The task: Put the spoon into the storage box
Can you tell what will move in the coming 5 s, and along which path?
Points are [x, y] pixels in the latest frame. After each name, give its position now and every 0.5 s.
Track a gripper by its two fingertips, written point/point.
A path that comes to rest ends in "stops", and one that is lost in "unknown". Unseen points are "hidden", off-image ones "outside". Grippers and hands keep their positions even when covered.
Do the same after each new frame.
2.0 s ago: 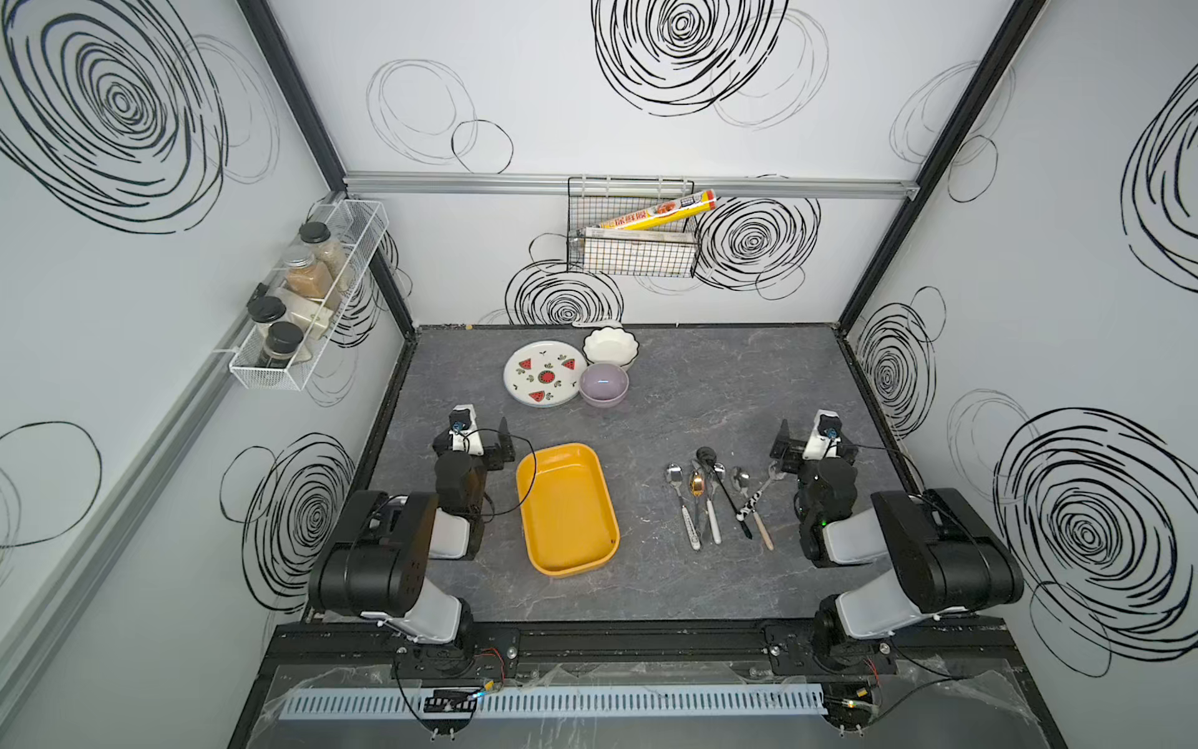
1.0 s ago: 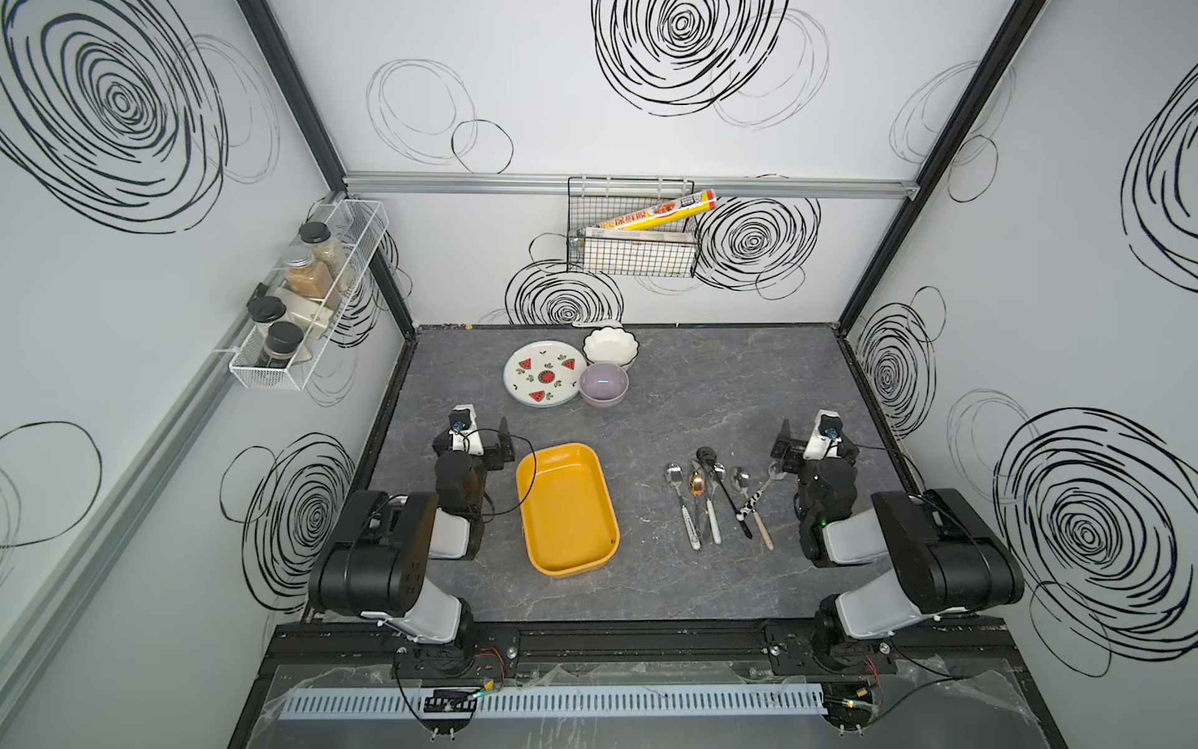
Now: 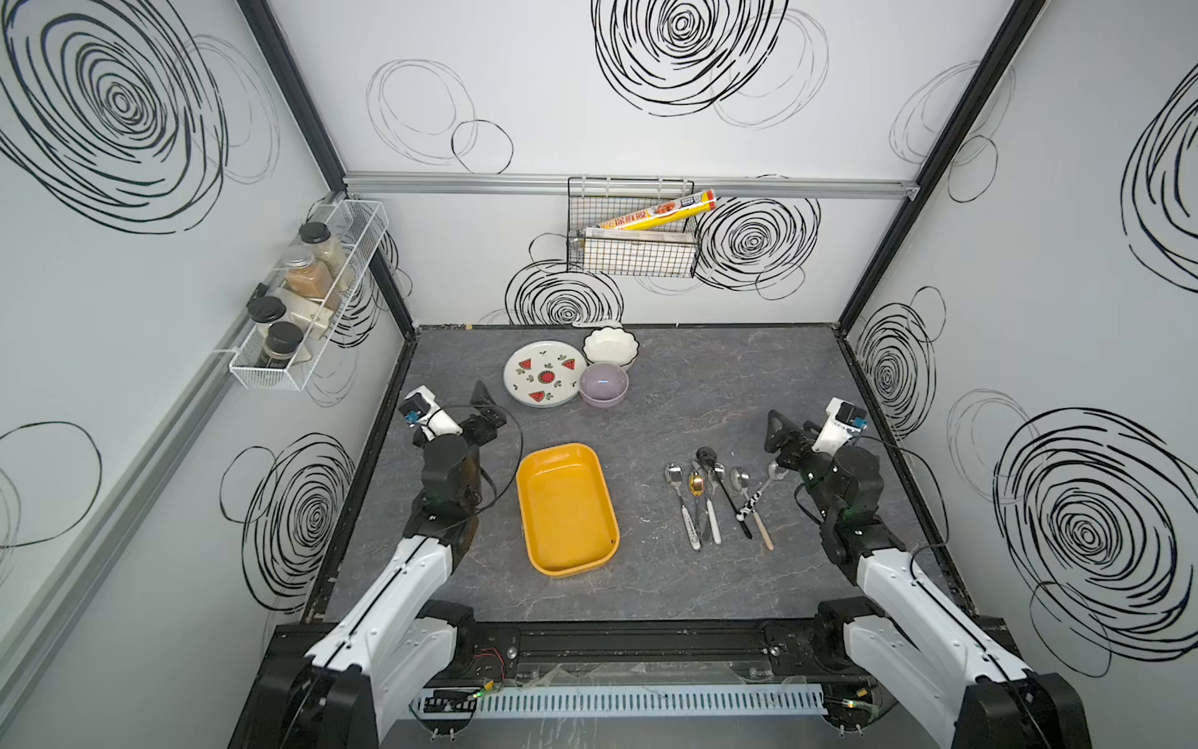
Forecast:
spoon with cow-print handle: [762, 491] [762, 491] [762, 491] [762, 491] [762, 490] [760, 487] [758, 482] [750, 460] [685, 446] [592, 469] [556, 511]
robot's left gripper: [441, 407]/[484, 384] [515, 432]/[550, 419] [506, 449]/[545, 441] [505, 449]/[544, 441] [504, 451]/[543, 443] [504, 452]/[543, 444] [504, 452]/[543, 444] [504, 451]/[543, 444] [499, 450]/[538, 442] [486, 450]/[527, 439] [484, 449]/[524, 438]
robot's right gripper: [771, 412]/[804, 422] [762, 459]/[792, 471] [751, 476]/[777, 486] [747, 491]/[764, 497] [744, 487]/[758, 491] [751, 490]/[760, 493] [756, 492]/[761, 493] [754, 465]/[758, 467] [675, 449]/[680, 450] [587, 474]/[591, 474] [553, 513]/[558, 513]

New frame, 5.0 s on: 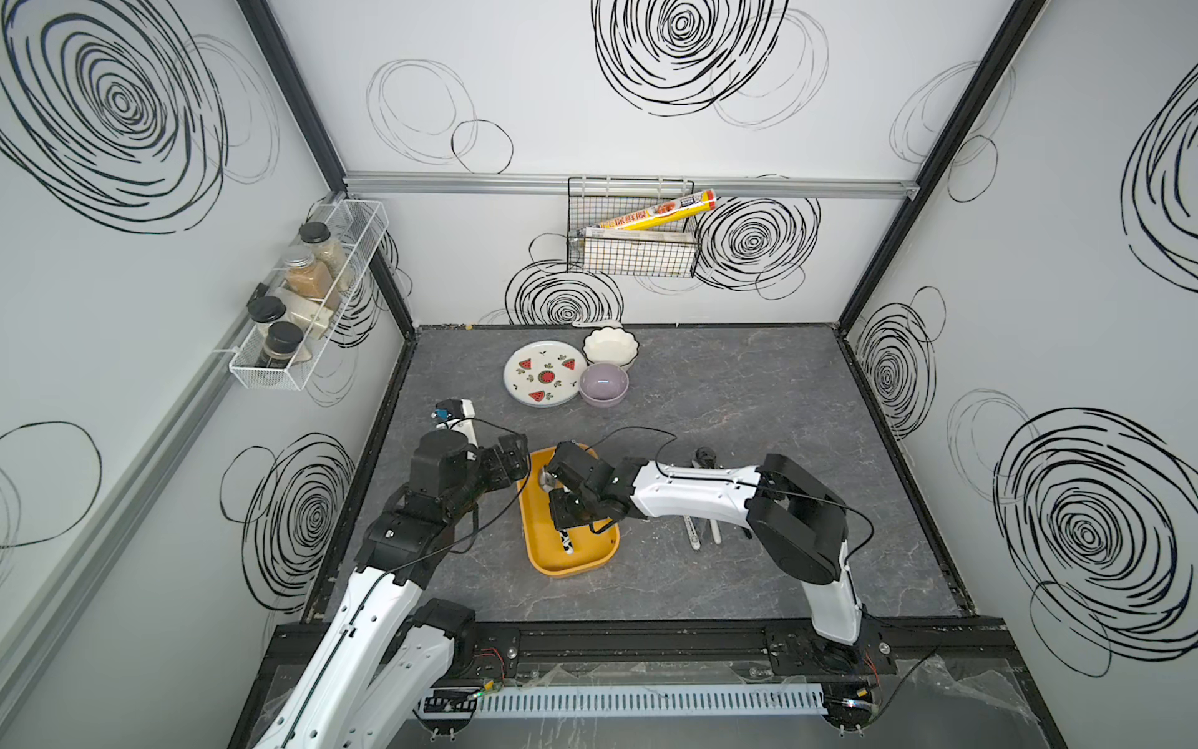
robot's left gripper: [484, 449]/[524, 438] [484, 449]/[525, 438] [484, 449]/[525, 438] [485, 450]/[526, 439] [580, 462]/[619, 468] [661, 495]/[695, 504] [667, 509]/[694, 517] [663, 508]/[678, 512] [653, 509]/[667, 513] [654, 513]/[659, 516] [666, 495]/[672, 498]
robot's right gripper: [554, 513]/[559, 512] [547, 514]/[551, 514] [542, 516]/[550, 515] [552, 493]/[562, 490] [728, 465]/[746, 465] [769, 461]/[793, 467] [769, 473]/[792, 480] stops

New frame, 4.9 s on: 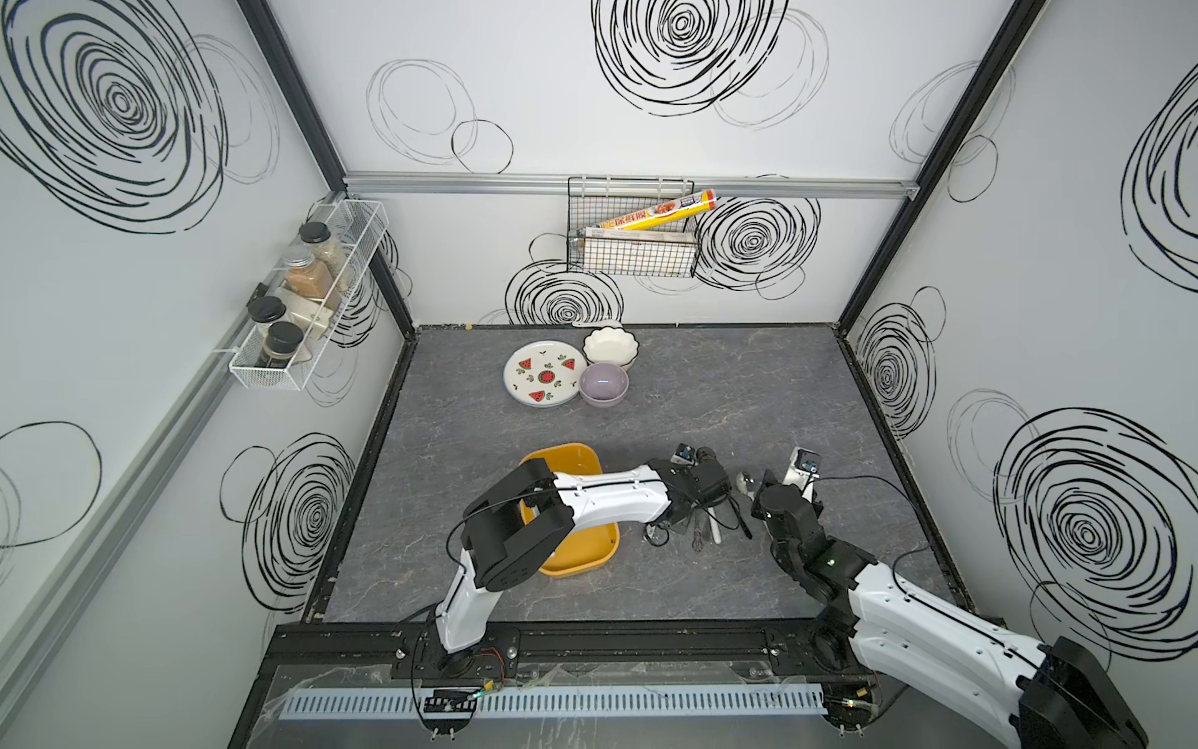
spoon with pale marbled handle: [685, 489] hidden hidden hidden [562, 504] stops
spoon with wooden handle: [762, 515] [762, 515] [762, 515] [762, 515] [762, 515] [762, 515] [762, 515] [762, 515] [761, 515] [760, 515] [737, 513]
robot's left gripper: [657, 504]/[663, 507] [656, 438]/[663, 439] [569, 476]/[575, 476] [556, 501]/[563, 500] [558, 506]/[565, 505] [555, 507]/[565, 505] [559, 476]/[576, 473] [526, 449]/[552, 447] [516, 461]/[542, 461] stops
robot's right gripper: [766, 472]/[790, 479] [766, 471]/[789, 478] [763, 471]/[787, 477] [763, 471]/[786, 477] [762, 472]/[785, 477] [760, 472]/[783, 477] [755, 467]/[778, 471] [746, 458]/[772, 463] [746, 492]/[777, 499] [735, 506]/[761, 514] [728, 531]/[746, 536]

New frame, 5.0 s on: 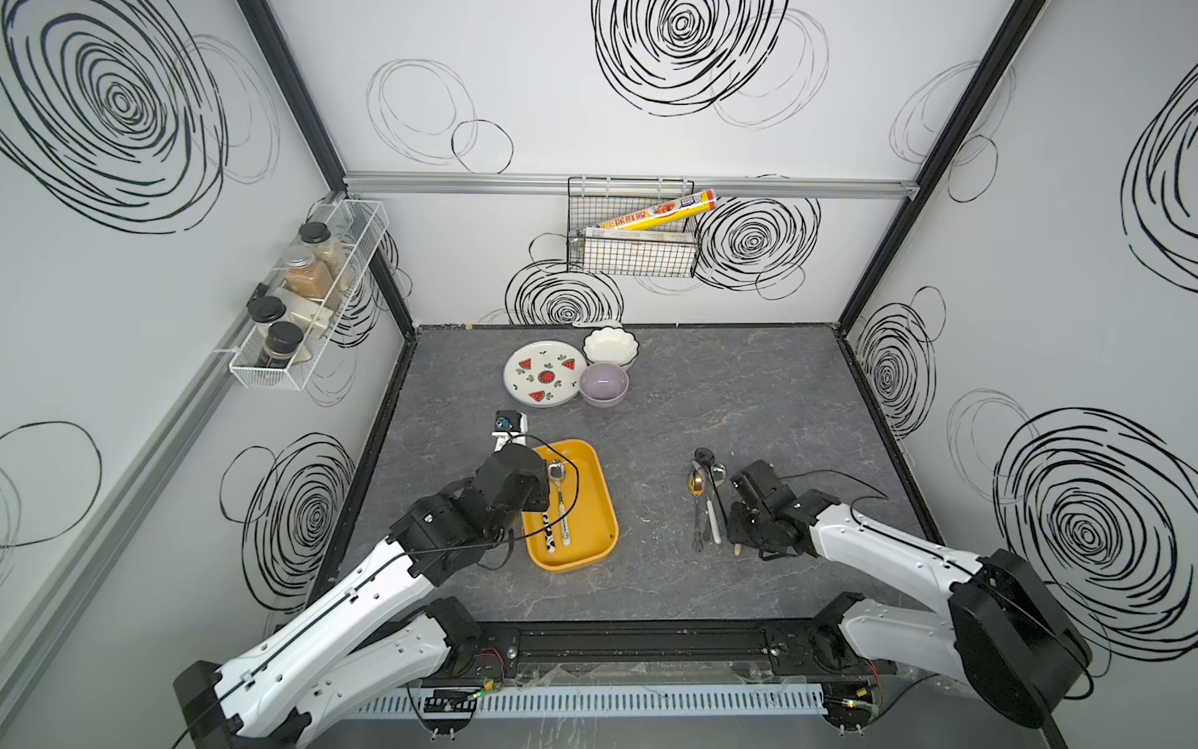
spoon with wooden handle: [737, 513] [734, 513] [736, 508] [729, 483] [660, 462] [580, 492] stops
robot's left gripper: [519, 463]/[545, 463] [522, 463]/[547, 463] [523, 463]/[549, 464] [522, 463]/[548, 464] [513, 459]/[540, 459] [497, 454]/[524, 451] stops
robot's right gripper: [728, 531]/[746, 536] [730, 535]/[737, 537] [739, 542]/[744, 544] [724, 505]/[729, 505] [663, 485]/[668, 484] [582, 517]/[587, 516] [572, 515]/[577, 514] [575, 509]/[580, 508] stops

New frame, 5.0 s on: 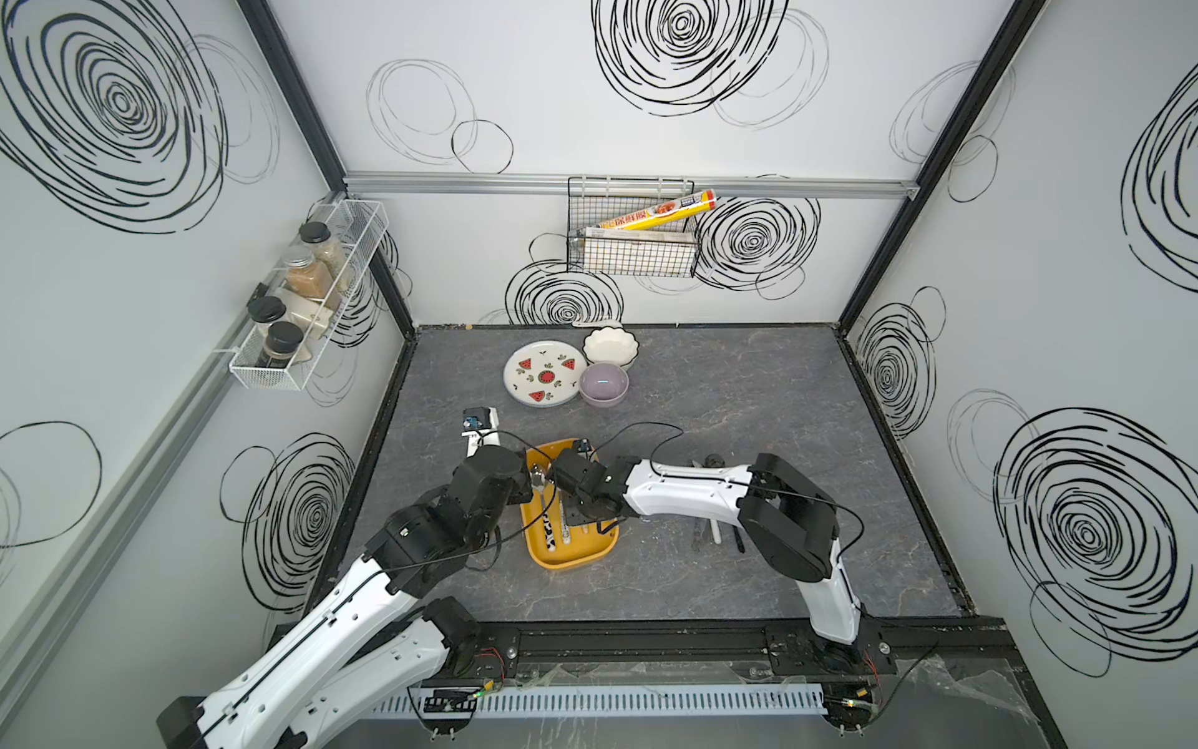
spoon with white handle: [711, 504] [711, 504] [711, 504] [711, 504] [713, 504] [715, 502] hidden hidden hidden [559, 498] [556, 501]
robot's left gripper: [497, 454]/[524, 451] [502, 456]/[533, 454] [632, 484]/[663, 493] [709, 508]/[735, 517] [705, 514]/[727, 521] [708, 508]/[725, 514] [705, 503]/[711, 506] [697, 477]/[704, 479] [592, 461]/[599, 461] [552, 494]/[560, 495] [541, 504]/[548, 505]
robot's right gripper: [574, 507]/[588, 505] [669, 436]/[689, 436] [782, 488]/[801, 496] [784, 480]/[802, 489] stops

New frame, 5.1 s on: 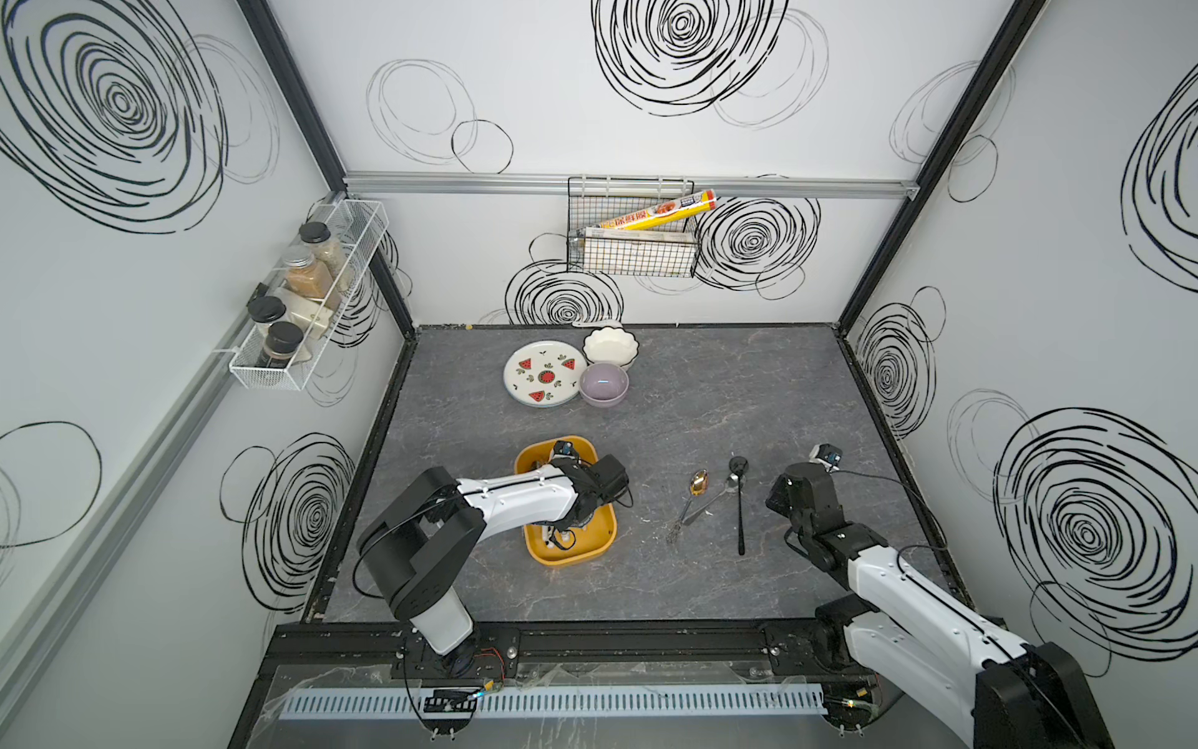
ornate spoon with gold bowl: [689, 506] [689, 506] [689, 506] [689, 506] [689, 506] [689, 506] [686, 504] [680, 501] [680, 497] [657, 491] [603, 484]
robot's left gripper: [540, 505]/[547, 506] [541, 507]/[549, 508] [550, 477]/[574, 477] [511, 468]/[547, 462] stops
robot's right gripper: [779, 478]/[797, 487] [778, 478]/[796, 487] [778, 478]/[796, 487] [768, 477]/[785, 484] [702, 471]/[719, 474] [681, 498]/[698, 500] [672, 499]/[688, 500] [679, 494]/[682, 493] [680, 495]/[682, 494] [678, 486]/[680, 486] [602, 459]/[603, 459]

